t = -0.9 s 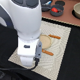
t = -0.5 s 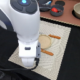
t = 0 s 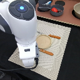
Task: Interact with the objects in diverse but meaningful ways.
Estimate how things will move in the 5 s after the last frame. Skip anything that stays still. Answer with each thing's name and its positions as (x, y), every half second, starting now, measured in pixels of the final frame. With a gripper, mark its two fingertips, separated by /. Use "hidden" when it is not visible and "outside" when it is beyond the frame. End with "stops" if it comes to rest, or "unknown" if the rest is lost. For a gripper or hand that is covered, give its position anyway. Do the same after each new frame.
light blue milk carton: hidden hidden hidden hidden (38, 42) (46, 27) (51, 19) (50, 20) (49, 20) (48, 24) (48, 25)
gripper: (28, 54)/(28, 50) (28, 54)/(28, 50) (29, 54)/(28, 50) (30, 53)/(29, 49) (40, 41)/(39, 37) (49, 24)/(47, 21) (55, 16)/(52, 13) (55, 14)/(52, 12) (53, 17)/(50, 15) (51, 22)/(49, 20) (51, 22)/(49, 20)

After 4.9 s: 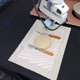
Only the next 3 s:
gripper: (51, 22)/(49, 20) (51, 22)/(49, 20) (51, 23)/(48, 21) (51, 23)/(48, 21) (54, 19)/(51, 17) (58, 6)/(54, 5) (57, 6)/(53, 4)

